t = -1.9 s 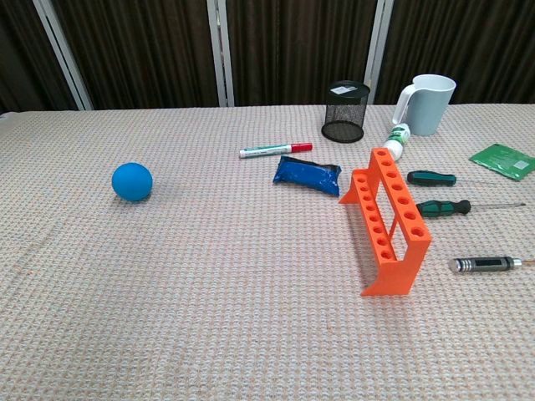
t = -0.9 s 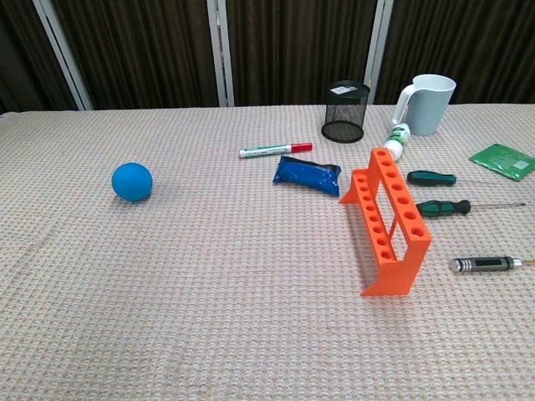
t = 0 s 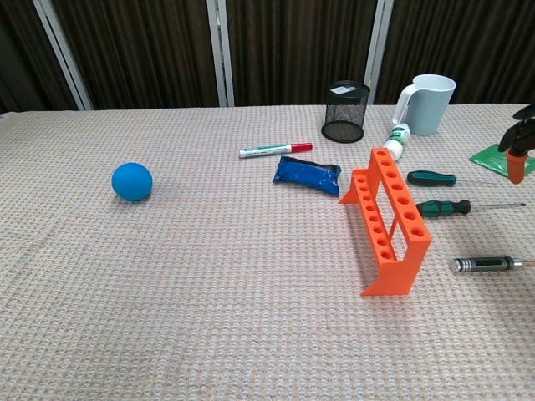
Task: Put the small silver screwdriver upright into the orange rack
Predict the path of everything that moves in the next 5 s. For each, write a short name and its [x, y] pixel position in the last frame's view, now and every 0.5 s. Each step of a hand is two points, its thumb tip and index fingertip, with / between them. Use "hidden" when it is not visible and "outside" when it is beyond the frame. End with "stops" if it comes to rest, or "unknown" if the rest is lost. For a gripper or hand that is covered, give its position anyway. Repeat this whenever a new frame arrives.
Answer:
small silver screwdriver: [497, 264] [497, 264] [497, 264] [497, 264] [497, 264] [495, 260] [496, 242] [470, 205] [465, 146] [457, 119] [447, 115]
five-fingered robot hand: [533, 213]/[516, 182] [513, 261]/[479, 231] [491, 266]/[463, 243] [480, 272]/[457, 252] [471, 273]/[453, 256] [469, 272]/[453, 257] [467, 251]/[454, 235] [469, 189]/[460, 171] [485, 104]/[473, 87] [483, 67]/[469, 51] [471, 60]/[457, 44]

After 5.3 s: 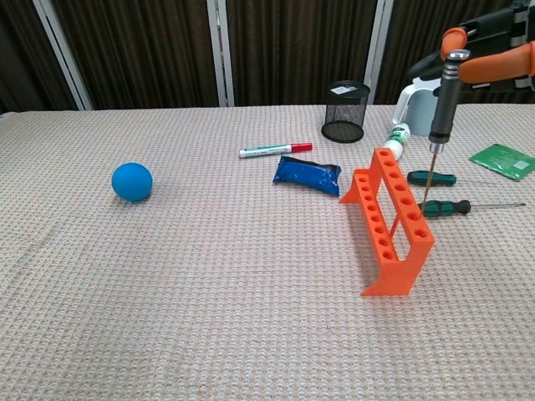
small silver screwdriver: [442, 124] [437, 132] [426, 150] [417, 174] [413, 191] [410, 197] [409, 199] [413, 203] [416, 199] [403, 198] [405, 200]
five-fingered robot hand: [460, 72]/[446, 57] [453, 85]/[440, 70] [441, 108]/[429, 91] [431, 139]/[420, 119] [425, 158]/[416, 137] [419, 165]/[411, 144] [413, 169]/[406, 148] [409, 175]/[403, 154] [422, 170]/[409, 149] [442, 165]/[405, 133] [476, 129]/[439, 88]

